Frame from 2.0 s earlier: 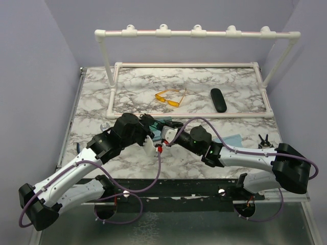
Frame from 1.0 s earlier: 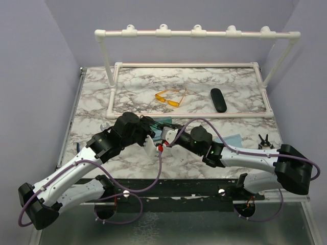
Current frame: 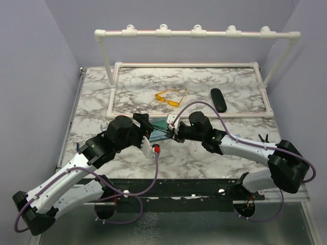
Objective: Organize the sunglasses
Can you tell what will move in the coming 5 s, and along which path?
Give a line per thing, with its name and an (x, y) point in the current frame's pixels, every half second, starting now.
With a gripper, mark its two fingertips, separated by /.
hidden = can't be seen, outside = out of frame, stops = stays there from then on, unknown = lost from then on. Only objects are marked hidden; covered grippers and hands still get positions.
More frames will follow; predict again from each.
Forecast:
robot's left gripper: (149, 116)/(145, 130) (139, 115)/(141, 130) (148, 126)/(149, 135) (149, 129)/(150, 136) (149, 132)/(150, 137) (150, 129)/(151, 135) (151, 127)/(151, 135) (150, 128)/(150, 134) (151, 131)/(151, 132) (151, 133)/(151, 133) (151, 134)/(151, 134)

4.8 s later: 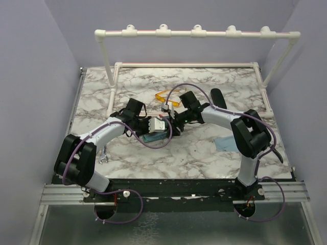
robot's left gripper: (151, 133)/(151, 133) (151, 133)/(151, 133) (151, 135)/(151, 135) (150, 135)/(150, 135) (150, 135)/(150, 135) (150, 135)/(150, 135) (151, 135)/(151, 135) (151, 134)/(151, 136) (149, 133)/(150, 139) stops
robot's right gripper: (166, 137)/(166, 131) (166, 137)/(168, 131) (168, 139)/(170, 133) (171, 138)/(174, 132) (173, 135)/(175, 127) (167, 133)/(167, 125) (164, 135)/(164, 131) (163, 132)/(163, 131) (163, 135)/(163, 134) stops

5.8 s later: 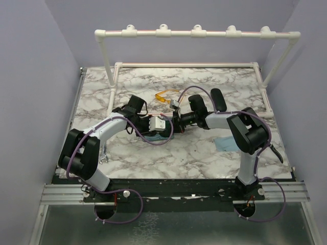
robot's left gripper: (150, 130)/(150, 135) (150, 132)/(150, 132) (151, 133)/(151, 133) (151, 134)/(151, 134) (151, 134)/(151, 134) (151, 132)/(151, 135) (149, 129)/(150, 137) (149, 129)/(149, 139) (149, 129)/(149, 139) (149, 128)/(149, 138) (143, 140)/(143, 149)
robot's right gripper: (165, 132)/(165, 132) (165, 132)/(165, 132) (166, 132)/(166, 132) (166, 133)/(166, 133) (166, 134)/(166, 133) (165, 132)/(165, 131) (165, 131)/(166, 128) (164, 130)/(165, 126) (163, 131)/(165, 126) (163, 129)/(164, 122) (155, 109)/(158, 103)

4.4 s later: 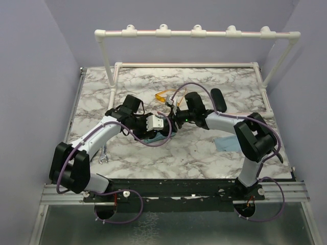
blue-gray rectangular glasses case: (157, 129) (157, 129) (157, 129) (159, 132) (160, 135) stops
black oval glasses case: (219, 100) (219, 100) (219, 100) (219, 100) (219, 100) (219, 100) (219, 100) (219, 100) (219, 100) (214, 100) (173, 102)
robot's left gripper: (149, 128)/(149, 138) (144, 136)/(144, 145) (149, 148)/(149, 153) (150, 144)/(150, 147) (150, 143)/(150, 146) (146, 141)/(146, 149) (132, 121)/(147, 132) (114, 121)/(130, 120) (115, 120)/(131, 120) (119, 118)/(133, 120) (135, 106)/(146, 116)
robot's right gripper: (163, 130)/(164, 122) (156, 111)/(159, 104) (147, 116)/(149, 112) (148, 124)/(150, 121) (150, 131)/(153, 128) (157, 126)/(162, 120) (204, 107)/(221, 107) (213, 101)/(229, 99) (214, 103)/(223, 101) (215, 97)/(225, 94) (168, 112)/(175, 102)

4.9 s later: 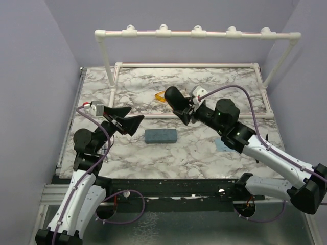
black oval glasses case: (177, 102) (153, 103) (149, 104) (150, 106) (156, 121) (157, 133) (157, 130) (158, 124) (156, 110) (149, 104) (147, 99)
robot's left gripper: (132, 107)/(143, 115) (142, 98)/(154, 106) (145, 99)/(150, 102) (146, 101)/(152, 105) (155, 113)/(158, 122) (158, 126)/(158, 136) (159, 124)/(159, 134) (158, 117)/(159, 128) (146, 98)/(158, 115) (143, 90)/(157, 103) (141, 89)/(154, 99)
robot's right gripper: (174, 109)/(182, 99) (149, 112)/(157, 102) (144, 113)/(152, 103) (144, 118)/(156, 100) (163, 138)/(166, 114) (159, 144)/(157, 123) (157, 141)/(155, 129) (157, 135)/(156, 127) (156, 118)/(159, 111) (145, 113)/(150, 107) (142, 108)/(148, 102)

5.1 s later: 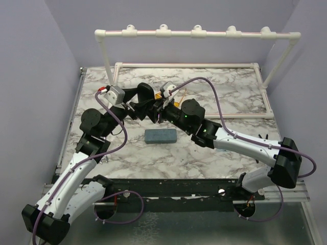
black oval glasses case: (146, 99) (143, 101) (155, 118) (156, 125) (156, 126) (156, 126) (159, 123) (159, 121) (161, 126) (163, 132) (168, 135)
robot's left gripper: (140, 88)/(153, 98) (141, 91)/(150, 98) (155, 107)/(160, 119) (159, 114)/(161, 128) (159, 116)/(161, 130) (158, 114)/(161, 130) (155, 113)/(160, 129) (156, 115)/(160, 127) (158, 118)/(161, 131) (158, 124)/(159, 138) (154, 122)/(155, 130)
robot's right gripper: (142, 108)/(147, 103) (137, 116)/(150, 100) (164, 135)/(166, 111) (158, 141)/(155, 118) (158, 138)/(153, 118) (157, 136)/(153, 124) (159, 135)/(156, 122) (159, 133)/(156, 121) (163, 136)/(159, 124) (168, 142)/(163, 129) (175, 150)/(169, 139)

